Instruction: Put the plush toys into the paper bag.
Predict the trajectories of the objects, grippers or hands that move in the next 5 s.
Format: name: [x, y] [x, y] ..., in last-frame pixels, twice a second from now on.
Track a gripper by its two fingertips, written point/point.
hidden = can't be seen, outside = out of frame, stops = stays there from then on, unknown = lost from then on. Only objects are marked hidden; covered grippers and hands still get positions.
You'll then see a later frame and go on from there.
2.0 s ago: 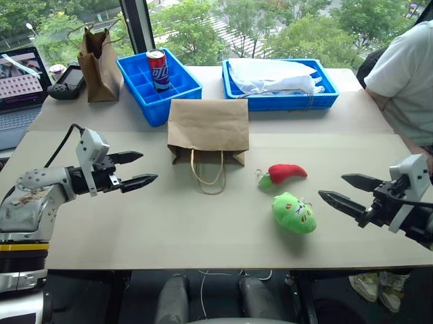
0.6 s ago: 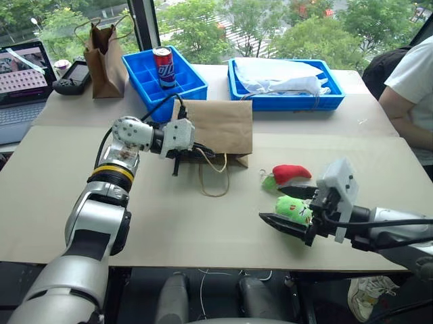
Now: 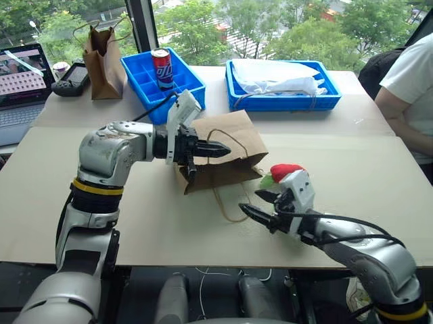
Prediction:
brown paper bag: [221, 152] [223, 151] [220, 146] [218, 143] stops
green plush toy: hidden hidden hidden hidden hidden [296, 213] [297, 213] [271, 162] [236, 154] [208, 143] [206, 146]
left gripper: [231, 151]/[229, 148] [231, 140]/[229, 138] [227, 105]/[224, 103] [222, 95]/[219, 93] [220, 99]/[218, 97] [221, 101]/[218, 99] [224, 104]/[221, 102] [226, 105]/[223, 103] [227, 102]/[224, 100] [229, 101]/[225, 99] [229, 105]/[225, 103]
right gripper: [238, 205]/[254, 192] [225, 177]/[229, 174] [224, 181]/[227, 178] [224, 178]/[231, 170] [224, 175]/[236, 159] [256, 156]/[280, 132] [283, 223]/[300, 205] [268, 167]/[277, 159] [233, 161]/[242, 152] [204, 152]/[214, 142] [236, 161]/[244, 151]

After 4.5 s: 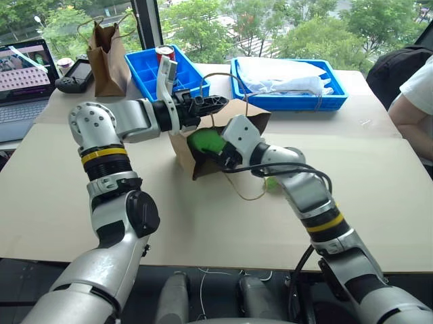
brown paper bag: [219, 139] [218, 140] [216, 142] [215, 142] [213, 142] [212, 141] [211, 141] [210, 141] [212, 142] [218, 137] [229, 146]
green plush toy: [208, 143] [206, 146] [204, 150] [203, 151] [202, 151] [201, 151] [202, 152] [202, 153] [199, 153] hidden hidden
red chili plush toy: [285, 174] [283, 173] [282, 172] [271, 168] [245, 159] [218, 150] [219, 170] [220, 168] [212, 171] [209, 145] hidden
left gripper: [229, 101]/[225, 99] [229, 105]/[225, 103] [229, 109]/[225, 106] [228, 110]/[225, 107] [229, 110]/[226, 107] [230, 111]/[226, 108] [229, 110]/[226, 108] [230, 112]/[227, 109] [229, 111]/[226, 109] [218, 95]/[215, 93] [210, 89]/[207, 87]
right gripper: [204, 152]/[214, 142] [236, 161]/[244, 151] [267, 169]/[274, 160] [273, 169]/[277, 163] [244, 160]/[249, 155] [216, 152]/[221, 146] [236, 170]/[256, 151] [250, 183]/[267, 178] [245, 188]/[248, 186] [255, 125]/[258, 122] [266, 86]/[270, 82]

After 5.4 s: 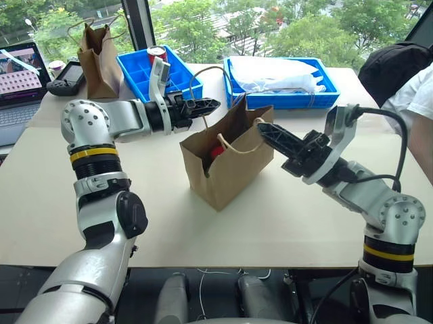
brown paper bag: [227, 154] [227, 156] [229, 157] [230, 158] [232, 159] [229, 163] [227, 159] [227, 159] [229, 162] [231, 166] [236, 168]
left gripper: [221, 104]/[217, 102] [211, 91]/[204, 101] [177, 97]/[168, 98] [167, 149]/[158, 130] [197, 174]/[185, 149] [217, 186]/[205, 157] [187, 162]/[175, 139] [199, 177]/[186, 154] [209, 187]/[196, 163] [213, 187]/[203, 168] [215, 181]/[208, 170]
right gripper: [257, 126]/[260, 124] [275, 126]/[275, 116] [318, 117]/[322, 112] [301, 153]/[312, 149] [241, 166]/[245, 164] [212, 167]/[215, 165] [247, 167]/[250, 165] [233, 170]/[237, 168] [219, 173]/[222, 171] [207, 176]/[211, 173] [206, 175]/[210, 172]

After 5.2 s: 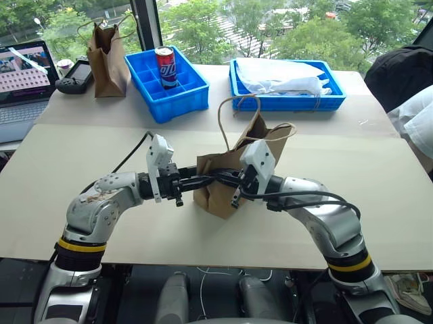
brown paper bag: [238, 167] [237, 165] [240, 164] [239, 164] [240, 163] [240, 163] [245, 167] [242, 184] stops
left gripper: [215, 178]/[210, 169] [219, 177]/[208, 165] [223, 173]/[213, 164] [215, 173]/[206, 161] [220, 172]/[211, 163] [221, 168]/[213, 162] [212, 158]/[209, 155] [208, 168]/[205, 165] [189, 165]/[188, 148] [161, 170]/[156, 143] [141, 190]/[124, 173]
right gripper: [208, 173]/[212, 171] [210, 173]/[214, 170] [216, 167]/[219, 165] [234, 178]/[237, 177] [225, 179]/[229, 177] [224, 184]/[227, 181] [263, 200]/[267, 198] [309, 210]/[312, 208] [334, 202]/[338, 200] [344, 195]/[352, 187] [336, 198]/[354, 180]

